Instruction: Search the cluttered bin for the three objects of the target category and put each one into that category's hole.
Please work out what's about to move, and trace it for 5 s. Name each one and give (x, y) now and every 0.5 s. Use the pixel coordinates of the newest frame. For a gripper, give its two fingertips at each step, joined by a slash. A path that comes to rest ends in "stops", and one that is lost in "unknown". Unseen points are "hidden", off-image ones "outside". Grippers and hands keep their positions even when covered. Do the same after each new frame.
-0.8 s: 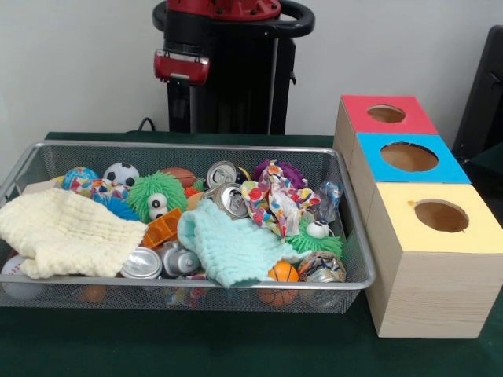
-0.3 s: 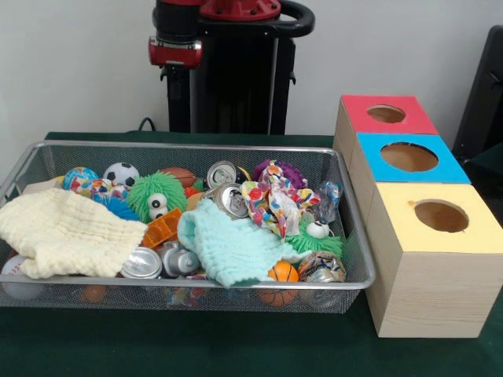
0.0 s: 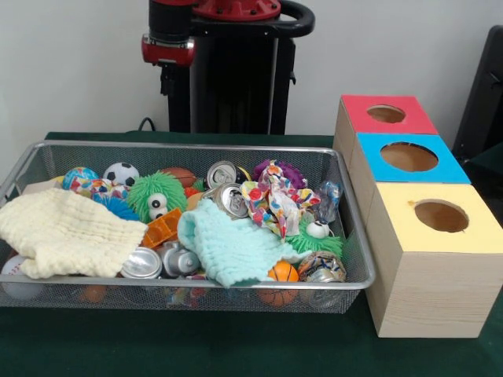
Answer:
gripper: (166, 93)/(166, 93) (166, 94)/(166, 94) (164, 99)/(164, 99) (159, 107)/(159, 107) (155, 112)/(155, 112) (141, 116)/(141, 116) (123, 115)/(123, 115) (119, 112)/(119, 112) (120, 112)/(120, 112) (124, 110)/(124, 110) (129, 113)/(129, 113)

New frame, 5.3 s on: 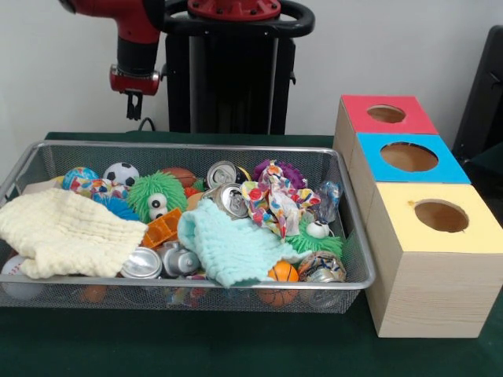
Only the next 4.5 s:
gripper: (131, 117)/(131, 117) (137, 120)/(137, 120) (145, 123)/(145, 123) (155, 128)/(155, 128) (164, 137)/(164, 137) (166, 143)/(166, 143) (168, 135)/(168, 135) (168, 119)/(168, 119) (159, 103)/(159, 103) (151, 93)/(151, 93)

